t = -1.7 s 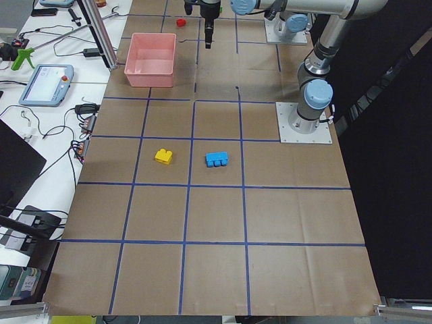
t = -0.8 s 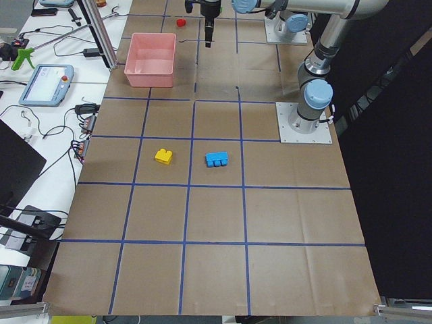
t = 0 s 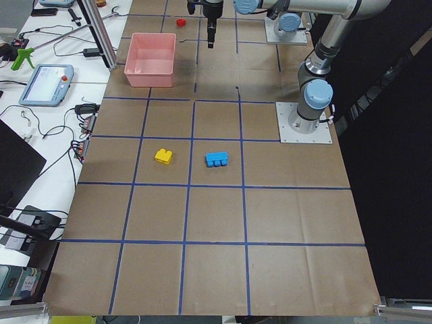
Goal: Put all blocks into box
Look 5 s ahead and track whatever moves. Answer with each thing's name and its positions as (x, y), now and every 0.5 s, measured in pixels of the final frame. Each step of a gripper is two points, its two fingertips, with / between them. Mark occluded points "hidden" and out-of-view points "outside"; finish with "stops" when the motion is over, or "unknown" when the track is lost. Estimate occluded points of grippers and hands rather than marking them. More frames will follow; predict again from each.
robot's left gripper: (211, 49)/(211, 36) (214, 56)/(214, 42) (218, 79)/(218, 64) (211, 118)/(210, 101) (204, 149)/(203, 131) (200, 158)/(199, 141) (205, 166)/(202, 148) (209, 169)/(206, 152) (211, 169)/(208, 153) (213, 169)/(210, 152) (216, 168)/(213, 152)
robot's right gripper: outside outside outside outside (217, 6)/(210, 1) (217, 12)/(210, 7) (219, 14)/(212, 9) (218, 14)/(212, 11) (217, 13)/(212, 10) (215, 9)/(210, 5) outside

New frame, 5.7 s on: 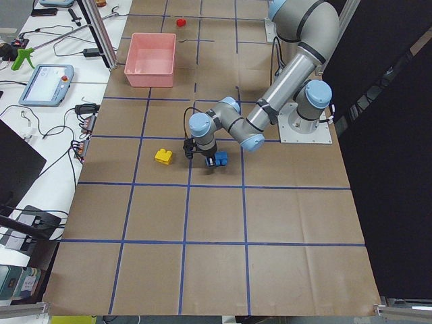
blue block: (217, 159) (210, 155) (191, 128) (166, 90) (150, 65) (149, 68) stops
green block: hidden hidden hidden hidden hidden hidden hidden hidden (168, 13) (162, 28) (157, 44)
robot's left gripper: (215, 166)/(213, 156) (207, 162)/(205, 151) (181, 131)/(179, 121) (161, 94)/(158, 85) (145, 66)/(141, 57) (146, 63)/(141, 53) (150, 64)/(143, 50) (156, 87)/(153, 73) (167, 123)/(170, 108) (169, 154)/(177, 139) (162, 159)/(172, 146)
robot's right gripper: outside outside outside outside outside (188, 0)/outside outside (176, 3)/outside (163, 22)/(164, 16) (155, 43)/(156, 37) (152, 44)/(154, 37)

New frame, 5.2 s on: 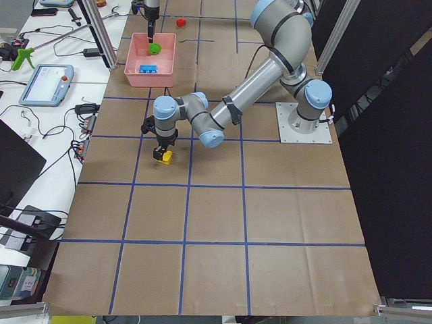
yellow block: (163, 157) (163, 157) (163, 156) (163, 155) (163, 154) (156, 118) (150, 82) (146, 59) (150, 62) (152, 65) (152, 67)
robot's left gripper: (162, 160)/(172, 146) (162, 162)/(173, 148) (161, 163)/(171, 149) (163, 161)/(170, 152) (161, 158)/(168, 149) (154, 130)/(157, 120) (148, 85)/(147, 75) (149, 56)/(145, 45) (152, 55)/(146, 41) (151, 57)/(145, 41) (163, 70)/(162, 55)
robot's right gripper: (153, 41)/(155, 33) (162, 22)/(163, 14) (172, 4)/outside (181, 7)/(176, 1) (183, 21)/(177, 14) (187, 26)/(181, 20) (188, 27)/(184, 23) (186, 25)/(183, 23) (185, 25)/(183, 23) (182, 22)/(181, 19) (173, 7)/(172, 5)

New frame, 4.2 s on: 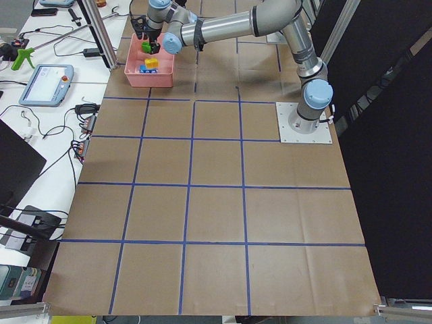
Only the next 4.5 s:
red block: hidden hidden hidden (157, 10) (159, 28) (160, 45) (161, 57) stops
robot's left gripper: (153, 54)/(145, 39) (151, 60)/(146, 44) (173, 74)/(173, 59) (199, 67)/(200, 52) (212, 64)/(212, 50) (210, 61)/(210, 47) (209, 61)/(209, 47) stops
robot's right gripper: (185, 25)/(183, 23) (179, 17)/(177, 15) (170, 4)/(170, 1) (163, 15)/(164, 13) (160, 41)/(161, 38) (158, 44)/(161, 38) (161, 28)/(165, 20) (178, 5)/outside outside outside

